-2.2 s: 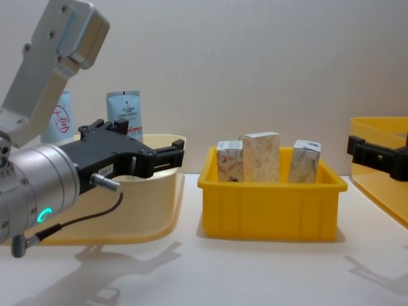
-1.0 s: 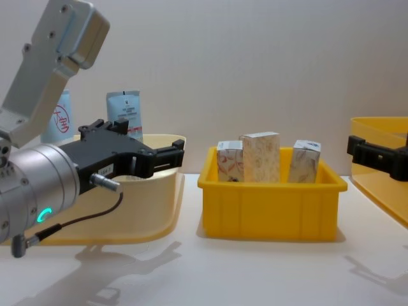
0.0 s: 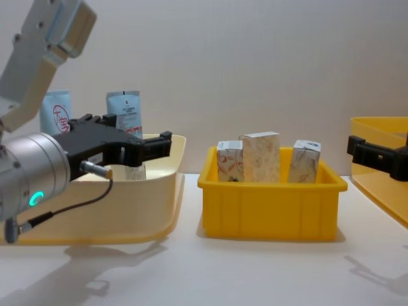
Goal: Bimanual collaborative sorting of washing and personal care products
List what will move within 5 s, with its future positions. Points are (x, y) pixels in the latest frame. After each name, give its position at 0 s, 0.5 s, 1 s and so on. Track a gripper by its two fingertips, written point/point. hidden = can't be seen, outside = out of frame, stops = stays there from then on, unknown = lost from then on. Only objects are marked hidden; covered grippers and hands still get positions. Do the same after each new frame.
blue and white cleanser tube: (127, 147) (127, 147) (127, 147) (127, 147) (127, 147) (126, 135) (125, 123) (125, 108) (136, 83) (167, 85) (187, 91)
left gripper: (113, 122)/(168, 141) (91, 118)/(145, 130) (87, 126)/(138, 131) (98, 129)/(145, 131) (129, 127)/(147, 128) (128, 113)/(142, 114) (128, 100)/(137, 100) (128, 82)/(134, 82) (138, 56)/(145, 55) (169, 56)/(176, 54) (190, 62)/(197, 61)
right gripper: (351, 145)/(407, 140) (351, 145)/(407, 140) (351, 145)/(407, 140) (351, 145)/(407, 140) (351, 145)/(407, 140) (351, 145)/(407, 140) (351, 145)/(407, 140) (351, 145)/(407, 140) (351, 145)/(407, 140) (347, 144)/(404, 138) (329, 140)/(386, 133)

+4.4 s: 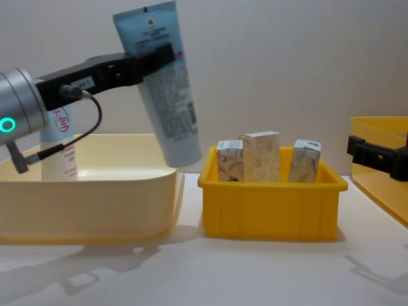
blue and white cleanser tube: (163, 84) (183, 90) (204, 96) (217, 100) (218, 100) (219, 101) (217, 101) (217, 103) (218, 101) (235, 80) (286, 47)
left gripper: (164, 54)/(171, 53) (186, 61)/(193, 60) (208, 67)/(215, 67) (221, 72)/(228, 71) (223, 72)/(230, 71) (223, 72)/(230, 71) (222, 72)/(229, 71) (222, 71)/(232, 71) (211, 69)/(242, 72) (205, 68)/(245, 73) (205, 68)/(245, 73)
right gripper: (351, 145)/(407, 140) (332, 141)/(389, 134) (314, 136)/(371, 128) (281, 133)/(337, 123) (225, 132)/(279, 119) (196, 136)/(249, 120) (199, 135)/(233, 124) (200, 136)/(229, 126) (202, 133)/(232, 124) (221, 111)/(249, 103) (270, 74)/(298, 69)

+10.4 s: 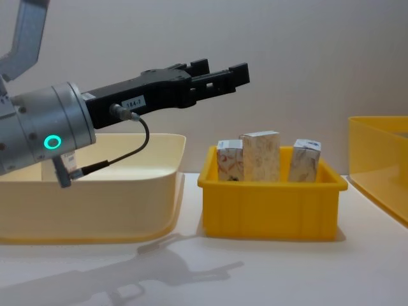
left gripper: (205, 68)/(245, 73) (205, 68)/(245, 73) (205, 68)/(245, 73) (205, 68)/(245, 73) (205, 68)/(245, 73) (202, 73)/(244, 80) (195, 88)/(239, 98) (179, 107)/(227, 120) (158, 121)/(209, 138) (133, 127)/(188, 148) (124, 127)/(180, 150)
right gripper: outside outside outside outside outside outside outside (358, 135)/(407, 130) (351, 145)/(407, 140) (351, 145)/(407, 140) (343, 146)/(402, 139)

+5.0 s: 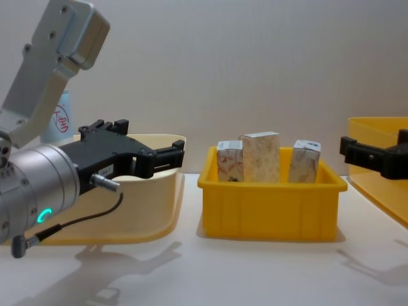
small white carton with grey leaf pattern: (303, 178) (303, 178) (303, 178) (303, 178) (303, 178) (303, 178) (303, 178) (303, 178) (302, 178) (302, 177) (305, 159)
right gripper: (343, 146)/(402, 139) (321, 148)/(377, 140) (304, 150)/(360, 143) (291, 152)/(348, 146) (282, 153)/(340, 147) (281, 151)/(338, 144) (279, 148)/(336, 142) (280, 151)/(335, 146) (287, 153)/(326, 149) (292, 154)/(320, 150) (293, 135)/(322, 131)

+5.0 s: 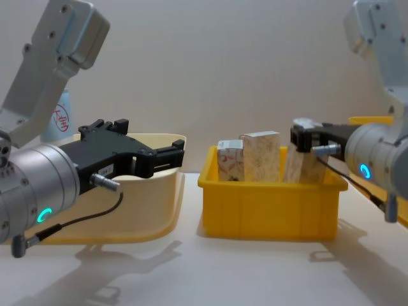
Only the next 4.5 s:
small white carton with grey leaf pattern: (305, 159) (307, 109) hidden hidden hidden hidden hidden hidden hidden hidden
right gripper: (293, 135)/(322, 131) (298, 85)/(328, 80) outside outside outside outside outside outside (405, 107)/(407, 105) (397, 96)/(407, 93)

